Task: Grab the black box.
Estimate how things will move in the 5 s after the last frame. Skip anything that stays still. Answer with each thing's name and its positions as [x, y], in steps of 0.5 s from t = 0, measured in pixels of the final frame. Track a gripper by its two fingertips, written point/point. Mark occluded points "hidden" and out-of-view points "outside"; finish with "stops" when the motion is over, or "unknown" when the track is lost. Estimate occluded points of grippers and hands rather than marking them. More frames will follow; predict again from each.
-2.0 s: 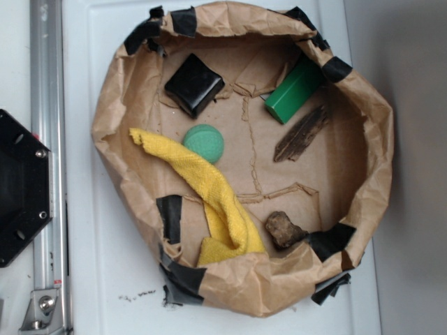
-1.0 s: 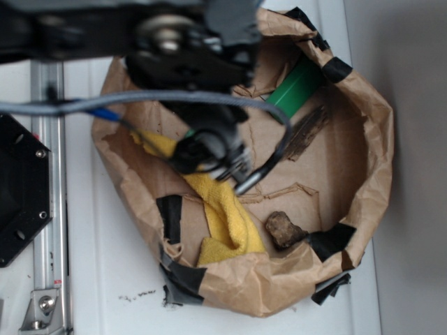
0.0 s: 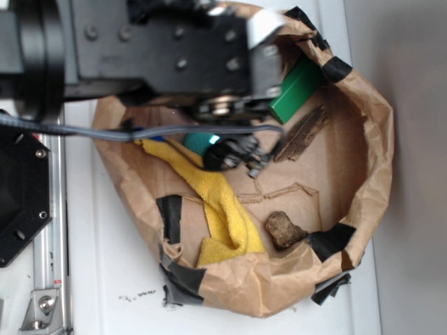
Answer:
green ball: [203, 144] [206, 142] [217, 130] [217, 124] [203, 137] [202, 138] [202, 137] [190, 134] [179, 132] [180, 131] [186, 128]
brown paper bag with black tape: [243, 159] [248, 162] [250, 161] [249, 161] [244, 159] [244, 159] [244, 159] [248, 161] [251, 162] [252, 162] [258, 161]
robot gripper: [252, 163]/[207, 99] [225, 134]/[185, 73] [246, 117]/[202, 61] [257, 117]/[211, 61] [263, 163]/[213, 80] [259, 160]/[207, 78] [253, 163]/[204, 82] [217, 143]/[181, 73] [203, 141]/[171, 72] [204, 138]/[172, 70] [214, 121]/[175, 60]

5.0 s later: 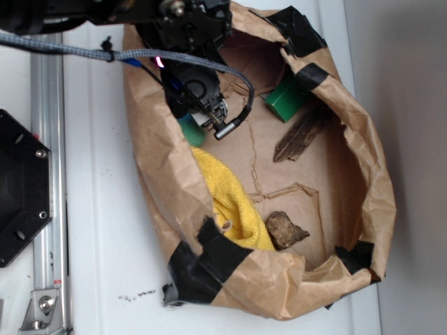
black box: [187, 91] [192, 90] [195, 88] [196, 85] [197, 84] [196, 85] [196, 87] [196, 87] [196, 87] [196, 86] [201, 85]
green ball: [186, 128] [188, 127] [189, 128] [191, 126] [193, 122] [187, 126] [180, 132] [179, 131] [179, 130] [180, 129] [185, 126]
brown paper bag with black tape: [258, 161] [260, 161] [255, 161] [252, 161] [250, 161] [250, 161] [245, 160] [249, 160] [254, 161] [259, 162] [258, 163]
robot gripper: [214, 121]/[175, 60] [222, 120]/[180, 60] [227, 124]/[187, 63] [232, 124]/[193, 61] [238, 119]/[197, 57] [238, 133]/[194, 63] [247, 158]/[196, 73] [241, 155]/[199, 76] [222, 142]/[192, 68] [208, 130]/[187, 62] [215, 121]/[196, 60]

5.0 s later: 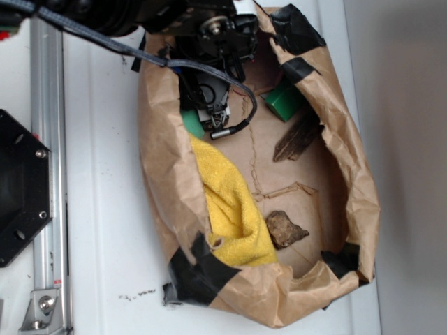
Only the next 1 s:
black box: [201, 85] [215, 117] [273, 194]
yellow cloth: [221, 198] [215, 195] [212, 195]
brown paper bag with black tape: [258, 163] [248, 160] [245, 160]
robot gripper: [215, 121]/[196, 60] [243, 159]/[208, 91] [295, 238]/[269, 161]

